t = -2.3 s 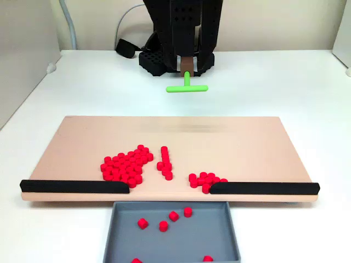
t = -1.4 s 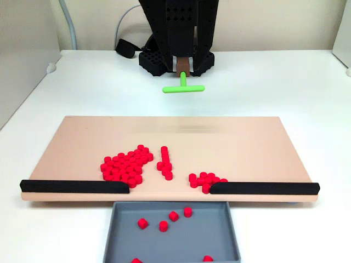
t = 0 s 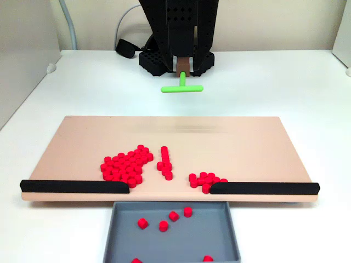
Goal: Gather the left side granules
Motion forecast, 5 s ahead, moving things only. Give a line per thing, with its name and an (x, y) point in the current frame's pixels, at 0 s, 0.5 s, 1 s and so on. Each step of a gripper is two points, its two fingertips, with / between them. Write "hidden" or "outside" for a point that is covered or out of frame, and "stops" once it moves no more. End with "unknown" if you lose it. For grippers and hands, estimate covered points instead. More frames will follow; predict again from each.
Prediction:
green T-shaped pusher with brown handle: (183, 77) (203, 101) (225, 120) (249, 121) (264, 135) (267, 135) (271, 145) (271, 154) (271, 159) (269, 164) (267, 165)
black robot gripper: (171, 70)/(196, 70) (205, 89)/(226, 97) (238, 104)/(253, 118) (262, 109)/(271, 125) (278, 123)/(288, 139) (282, 123)/(292, 140) (286, 132)/(298, 150) (285, 141)/(297, 159) (286, 145)/(298, 164) (284, 150)/(295, 169) (282, 152)/(293, 171)

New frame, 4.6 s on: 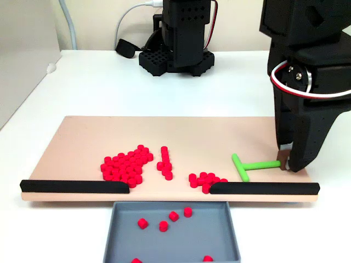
green T-shaped pusher with brown handle: (268, 165) (265, 166) (258, 166) (254, 166) (247, 167) (239, 168) (232, 170) (223, 171) (218, 172) (216, 170) (232, 138)
red cylindrical granule: (206, 188) (206, 188) (206, 188) (206, 188) (206, 188) (204, 202) (195, 215) stops
small cluster of red granules: (206, 180) (206, 180) (206, 180) (205, 180) (202, 180) (197, 180) (193, 180) (186, 180) (182, 180) stops
black robot gripper: (283, 151)/(295, 170) (280, 152)/(292, 171) (273, 153)/(283, 173) (270, 154)/(278, 174) (263, 155)/(270, 176) (255, 156)/(261, 177) (248, 158)/(254, 178) (238, 159)/(244, 180) (234, 159)/(239, 181) (232, 158)/(238, 179) (247, 125)/(256, 143)

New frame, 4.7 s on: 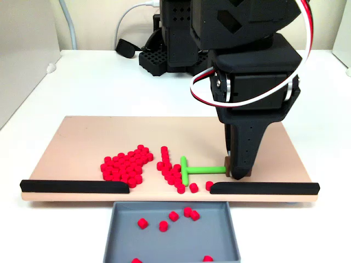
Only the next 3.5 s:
green T-shaped pusher with brown handle: (216, 170) (243, 117) (240, 80) (195, 66) (180, 68) (176, 71) (177, 72) (179, 74)
black robot gripper: (232, 157)/(237, 178) (257, 104)/(268, 120) (247, 68)/(265, 78) (186, 58)/(211, 60) (169, 61)/(194, 62) (165, 63)/(190, 64) stops

